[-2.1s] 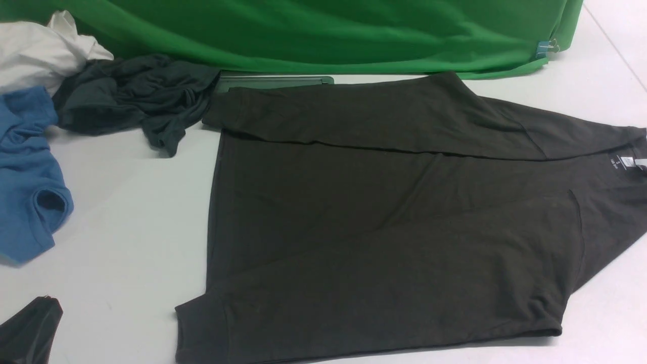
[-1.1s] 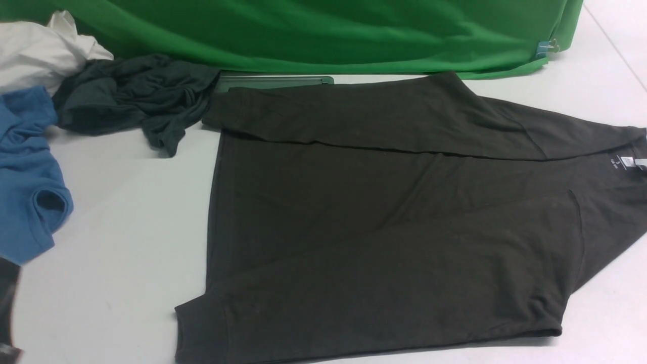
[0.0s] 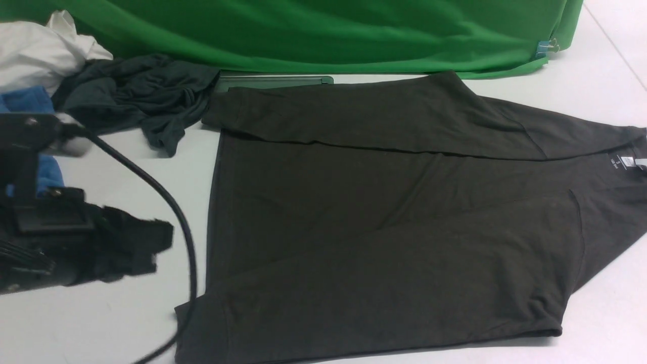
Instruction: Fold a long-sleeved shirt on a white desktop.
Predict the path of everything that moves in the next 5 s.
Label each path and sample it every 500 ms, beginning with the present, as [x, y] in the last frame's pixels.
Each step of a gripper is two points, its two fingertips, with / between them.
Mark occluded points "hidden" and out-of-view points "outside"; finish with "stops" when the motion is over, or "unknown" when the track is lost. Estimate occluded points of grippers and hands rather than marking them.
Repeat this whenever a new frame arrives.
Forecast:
robot's left gripper: [162, 232]/[163, 232] [199, 307]/[201, 308] [174, 286]/[194, 297] [183, 297]/[201, 310] [190, 309]/[192, 311] [177, 269]/[180, 271] [170, 267]/[173, 269] [171, 266]/[174, 268] [173, 266]/[175, 268] [173, 266]/[175, 268] [168, 247]/[171, 249]
robot's right gripper: outside outside outside outside outside [556, 261]/[572, 242] [462, 234]/[471, 197] [442, 232]/[439, 198] [437, 248]/[434, 225] [431, 220]/[431, 212] [432, 224]/[432, 188]

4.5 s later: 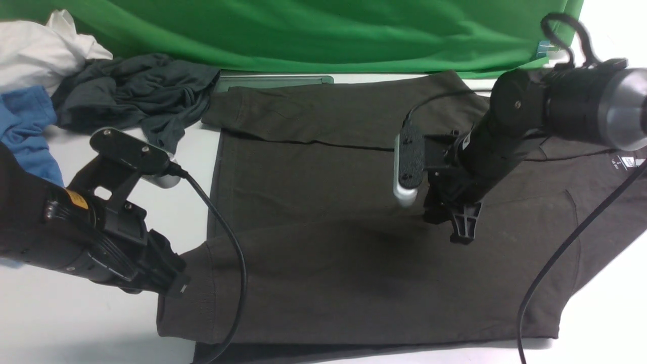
robot's left gripper: [173, 266]/[175, 268] [168, 247]/[171, 249] [169, 243]/[172, 246] [169, 243]/[172, 246] [164, 227]/[167, 229] [158, 225]/[161, 227] [158, 219]/[161, 222] [159, 217]/[162, 220] [157, 208]/[161, 210] [188, 215]/[191, 216] [209, 177]/[212, 178]
robot's right gripper: [431, 220]/[431, 212] [432, 224]/[432, 188] [430, 233]/[429, 211] [433, 229]/[433, 228] [441, 201]/[441, 200] [417, 225]/[420, 188] [415, 238]/[413, 201] [414, 225]/[414, 215] [419, 215]/[419, 214] [425, 201]/[425, 199] [438, 188]/[439, 187]

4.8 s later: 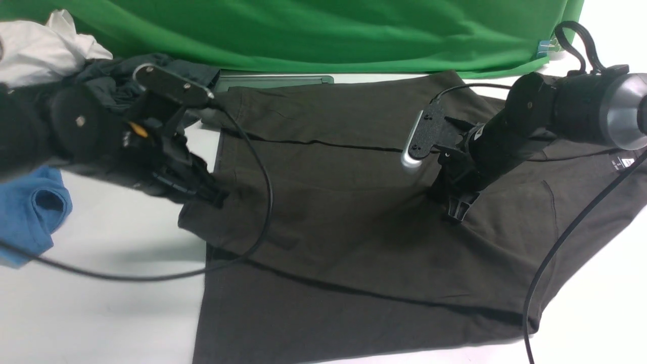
robot's left gripper: [205, 184]/[208, 186] [216, 175]/[219, 177] [216, 175]/[225, 180] [211, 152]/[238, 163] [261, 136]/[262, 137] [230, 159]/[231, 160] [230, 156]/[231, 157] [230, 156]/[231, 157] [230, 156]/[232, 157] [230, 160]/[231, 162] [229, 163]/[231, 164]
robot's right gripper: [435, 197]/[436, 196] [443, 177]/[444, 175] [488, 176]/[508, 147] [510, 202]/[525, 175] [514, 200]/[517, 194] [531, 188]/[531, 187] [509, 199]/[524, 180] [505, 198]/[516, 187] [503, 199]/[511, 193] [513, 197]/[514, 196] [535, 171]/[537, 169]

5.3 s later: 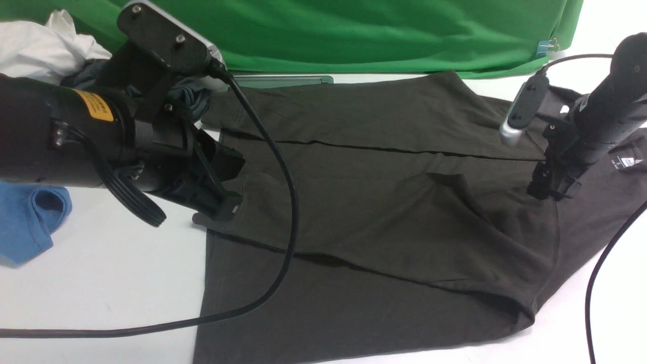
dark gray long-sleeved shirt: [399, 216] [399, 216] [399, 216] [399, 216] [399, 216] [401, 220] [403, 226] stops
robot's left gripper: [232, 163]/[233, 164] [233, 162]/[234, 163] [233, 162]/[235, 163] [233, 163]/[235, 164] [244, 171]/[245, 172] [245, 173]/[246, 174] [244, 178]/[246, 179] stops
robot's right gripper: [534, 192]/[549, 161] [529, 214]/[536, 188] [532, 208]/[533, 206] [557, 184]/[558, 183] [513, 281]/[536, 268] [514, 312]/[528, 303] [525, 343]/[552, 335] [532, 200]/[574, 194] [546, 207]/[584, 210] [554, 203]/[559, 203] [582, 221]/[615, 225]

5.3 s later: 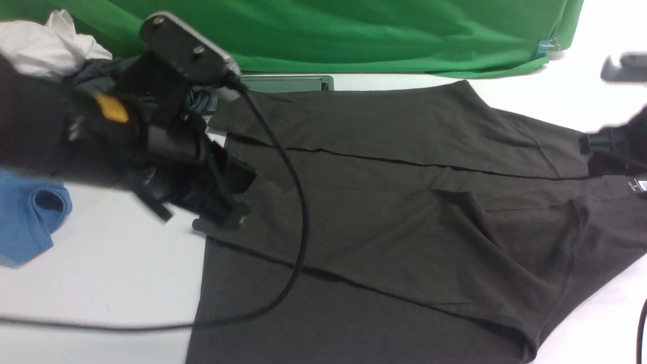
robot's left gripper: [243, 176]/[244, 177] [211, 129]/[214, 131] [199, 110]/[228, 115] [213, 121]/[235, 123] [220, 124]/[229, 125] [215, 101]/[219, 102] [228, 112]/[232, 112] [216, 89]/[221, 91] [229, 80]/[233, 81] [234, 75]/[239, 76] [234, 48]/[239, 49]
robot's right gripper: [593, 166]/[626, 167] [599, 116]/[613, 109] outside [646, 119]/outside [646, 122]/outside [646, 122]/outside [643, 128]/outside [588, 163]/[610, 149] [429, 197]/[453, 162] [406, 197]/[428, 166] [389, 182]/[410, 153]

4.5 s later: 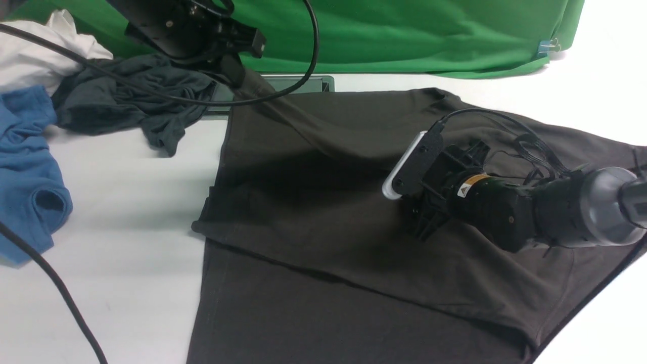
dark gray long-sleeved shirt: [402, 229] [402, 226] [402, 226] [402, 228] [402, 230] [402, 231] [402, 231] [401, 231] [399, 234] [394, 239] [389, 244]
robot's left gripper: [234, 75]/[239, 76] [234, 48]/[239, 49] [232, 46]/[237, 46] [211, 65]/[216, 66] [203, 146]/[207, 147] [172, 188]/[198, 199] [238, 255]/[250, 275] [216, 339]/outside [213, 349]/outside [220, 320]/[221, 325] [191, 329]/[193, 335]
robot's right gripper: [406, 197]/[428, 166] [389, 182]/[410, 153] [406, 165]/[409, 161] [415, 162]/[415, 161] [420, 209]/[426, 192] [442, 172]/[461, 139] [562, 234]/[585, 207] [581, 273]/[602, 246] [580, 269]/[601, 242] [578, 264]/[599, 236] [566, 268]/[586, 240]

